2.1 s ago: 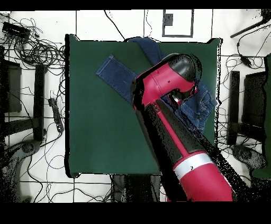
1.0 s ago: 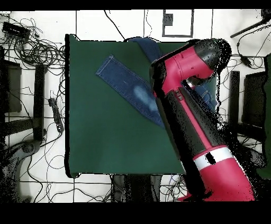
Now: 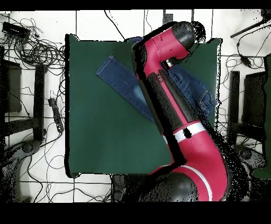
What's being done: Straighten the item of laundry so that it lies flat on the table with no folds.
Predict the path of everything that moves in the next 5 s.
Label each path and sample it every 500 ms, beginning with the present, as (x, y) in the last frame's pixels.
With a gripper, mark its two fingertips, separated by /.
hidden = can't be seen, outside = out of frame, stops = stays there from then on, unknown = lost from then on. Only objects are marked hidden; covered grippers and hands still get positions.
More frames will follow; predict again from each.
gripper: (179, 65)/(171, 70) (171, 57)/(164, 62) (168, 54)/(161, 58) (164, 55)/(156, 59) (161, 58)/(153, 62) (163, 58)/(156, 61) (169, 54)/(162, 58) (170, 55)/(163, 58) (170, 55)/(163, 59) (169, 56)/(162, 59) (168, 58)/(160, 61)

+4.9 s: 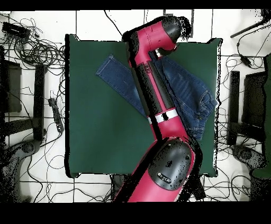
gripper: (168, 57)/(161, 61) (166, 59)/(159, 63) (166, 59)/(159, 62) (166, 58)/(159, 62) (162, 60)/(162, 60) (162, 60)/(162, 60) (162, 60)/(161, 60) (165, 58)/(158, 61) stops

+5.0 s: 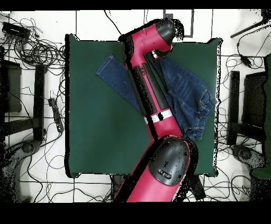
gripper: (165, 58)/(158, 61) (165, 58)/(158, 62) (165, 59)/(158, 62) (163, 60)/(158, 62) (161, 61)/(161, 61) (161, 61)/(161, 61) (164, 59)/(157, 63) (163, 59)/(156, 63) (164, 60)/(157, 64) (163, 58)/(163, 58) (164, 55)/(164, 55)

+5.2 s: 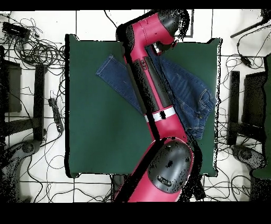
gripper: (164, 55)/(164, 55) (164, 56)/(163, 56) (167, 54)/(160, 58) (167, 55)/(159, 58) (165, 56)/(158, 60) (163, 60)/(156, 63) (159, 63)/(159, 63) (159, 63)/(159, 63) (160, 59)/(160, 59) (156, 59)/(156, 59) (156, 59)/(156, 59)

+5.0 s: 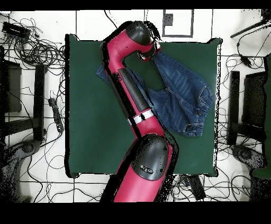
blue jeans: (165, 91) (165, 91) (165, 91) (165, 90) (164, 89) (163, 89) (163, 87) stops
gripper: (156, 59)/(156, 59) (156, 60)/(156, 60) (155, 60)/(155, 60) (154, 60)/(154, 60) (149, 60)/(149, 60) (147, 61)/(147, 61) (144, 62)/(144, 62) (139, 62)/(139, 62) stops

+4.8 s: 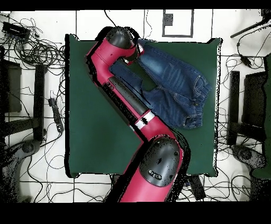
gripper: (140, 62)/(140, 62) (140, 63)/(140, 63) (143, 60)/(137, 65) (143, 60)/(137, 65) (143, 66)/(136, 71) (159, 61)/(151, 66) (160, 58)/(152, 63) (156, 63)/(149, 68) (160, 67)/(153, 73) (171, 69)/(163, 75) (177, 69)/(169, 75)

